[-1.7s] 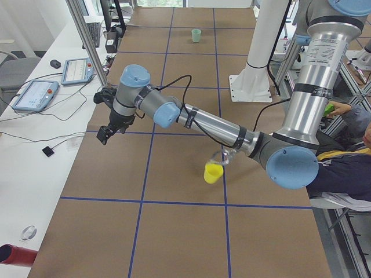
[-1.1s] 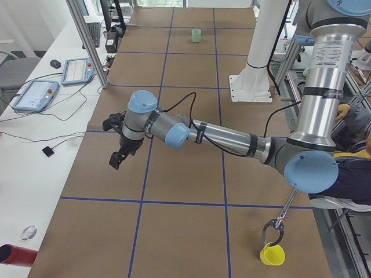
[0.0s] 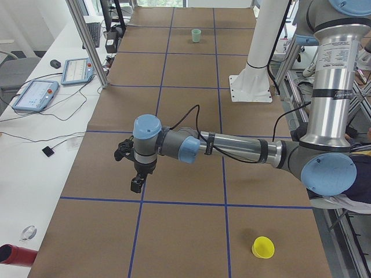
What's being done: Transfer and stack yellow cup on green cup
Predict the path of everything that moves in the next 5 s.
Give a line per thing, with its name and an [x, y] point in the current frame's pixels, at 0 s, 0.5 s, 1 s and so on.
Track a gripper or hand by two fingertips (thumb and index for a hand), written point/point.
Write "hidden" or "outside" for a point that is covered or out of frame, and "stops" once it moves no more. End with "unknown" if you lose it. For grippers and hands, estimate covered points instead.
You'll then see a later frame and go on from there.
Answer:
human hand on the left: outside [305, 134]/[301, 135] outside outside outside outside outside outside outside outside [355, 129]/[351, 131]
robot's left gripper: [139, 191]/[150, 174] [146, 196]/[155, 177] [149, 184]/[159, 166] [143, 172]/[154, 154] [139, 166]/[150, 148] [139, 166]/[146, 148] [154, 194]/[151, 176] [186, 234]/[169, 217] [224, 258]/[197, 247] [249, 262]/[218, 261] [262, 243]/[235, 254]

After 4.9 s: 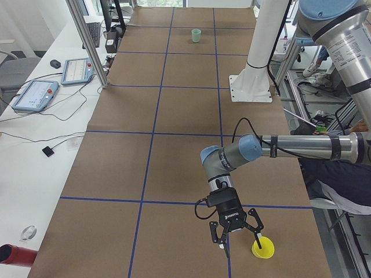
reacher tool with green handle: [303, 119] [300, 119] [299, 119] [299, 119] [299, 120] [299, 120] [299, 125] [299, 127] [300, 129] stops
human hand on the left: [355, 127]/[350, 131] [356, 135]/[351, 133] [356, 140]/[352, 135] [355, 142]/[350, 137] outside outside outside outside outside outside outside
robot's left gripper: [260, 250]/[231, 258] [257, 224]/[235, 239] [252, 217]/[235, 233] [252, 222]/[236, 238] [250, 222]/[235, 238] [254, 231]/[242, 248] [262, 235]/[253, 254] [269, 237]/[262, 258] [270, 237]/[263, 258] [270, 240]/[265, 257] [275, 238]/[268, 253]

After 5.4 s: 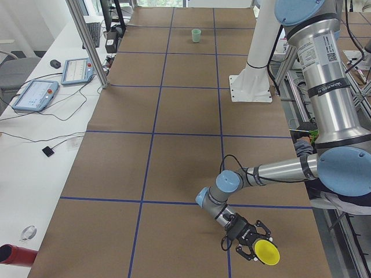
yellow cup: [266, 251] [232, 259] [197, 246] [162, 232] [149, 204] [139, 174] [138, 139] [144, 101] [159, 84] [175, 71] [182, 64]
robot's left gripper: [276, 249]/[265, 263] [244, 262]/[228, 270] [202, 254]/[185, 254] [166, 242]/[154, 235] [140, 222]/[137, 211] [132, 187]/[134, 176] [131, 144]/[137, 135] [136, 104]/[145, 98] [157, 80]/[167, 75] [173, 68]/[183, 66] [177, 63]/[188, 63]
robot's right gripper: [189, 3]/outside [188, 3]/outside [188, 2]/outside [185, 1]/outside [184, 1]/outside [183, 1]/outside outside [175, 1]/outside [170, 5]/[168, 3] [168, 14]/[167, 13] [172, 26]/[171, 25]

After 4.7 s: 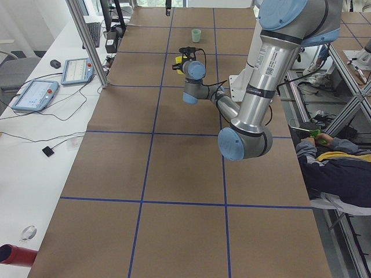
yellow cup: [181, 65] [183, 64] [184, 63] [185, 63] [185, 63] [185, 63] [185, 63] [186, 63] [186, 63] [185, 61] [183, 56]
reacher tool with green handle: [293, 129] [294, 129] [295, 130] [296, 127] [296, 123] [297, 118] [297, 117] [298, 120] [299, 125] stops
robot's left gripper: [176, 65]/[187, 65] [178, 62]/[188, 63] [178, 62]/[189, 63] [180, 62]/[190, 62] [180, 62]/[190, 63] [180, 62]/[190, 62] [180, 62]/[191, 62] [180, 62]/[191, 62] [181, 62]/[191, 62] [181, 62]/[195, 62] [180, 63]/[194, 63]
robot's right gripper: [169, 18]/[168, 18] [176, 31]/[174, 31] [184, 43]/[181, 41] [187, 50]/[183, 48] [186, 53]/[183, 52] [184, 55]/[183, 54] [184, 58]/[183, 57] [186, 60]/[185, 59] [186, 61]/[185, 61] [185, 61]/[185, 61] [182, 57]/[182, 57]

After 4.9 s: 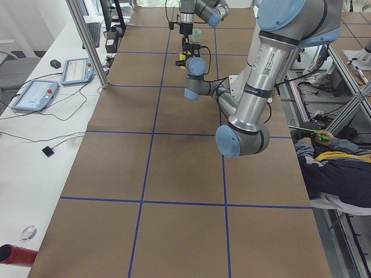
yellow cup: [185, 60] [177, 46] [168, 32] [162, 19] [167, 12] [173, 9] [179, 12] [185, 16] [189, 20] [193, 23] [195, 26]
reacher tool with green handle: [299, 129] [304, 116] [309, 103] [314, 93] [314, 93] [312, 97] [308, 107] [304, 116] [302, 120] stops
human hand on the right: [319, 133]/[317, 138] [322, 131]/[318, 137] [325, 129]/[320, 136] [328, 128]/[321, 134] [328, 128]/[321, 134] [328, 128]/[321, 134] outside outside outside outside outside
robot's left gripper: [180, 62]/[195, 63] [179, 63]/[193, 63] [170, 70]/[183, 67] [153, 97]/[165, 93] [135, 131]/[146, 125] [130, 166]/[141, 155] [142, 201]/[151, 182] [149, 208]/[155, 187] stops
robot's right gripper: [184, 59]/[184, 59] [177, 51]/[177, 50] [165, 34]/[165, 34] [161, 17]/[161, 17] [166, 9]/[166, 8] [171, 7]/[171, 7] [175, 7]/[175, 7] [181, 13]/[181, 13] [192, 20]/[191, 19] [193, 23]/[193, 23] [193, 26]/[193, 26]

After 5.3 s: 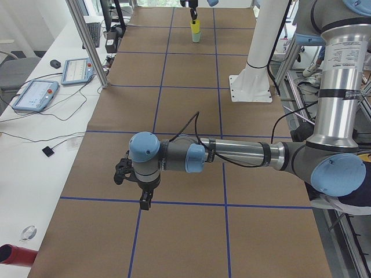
robot's left gripper: [148, 205]/[154, 184] [148, 205]/[154, 184] [148, 205]/[154, 184] [148, 205]/[154, 184] [148, 205]/[154, 184] [148, 205]/[154, 184] [149, 206]/[155, 185] [150, 208]/[156, 186] [151, 209]/[156, 187] [151, 209]/[156, 187] [154, 215]/[159, 193]
robot's right gripper: [194, 27]/[194, 26] [194, 27]/[194, 27] [194, 27]/[194, 27] [194, 27]/[194, 26] [195, 27]/[194, 26] [194, 26]/[191, 22] [186, 15]/[185, 10] [186, 7]/[185, 2] [189, 7]/[188, 1] stops

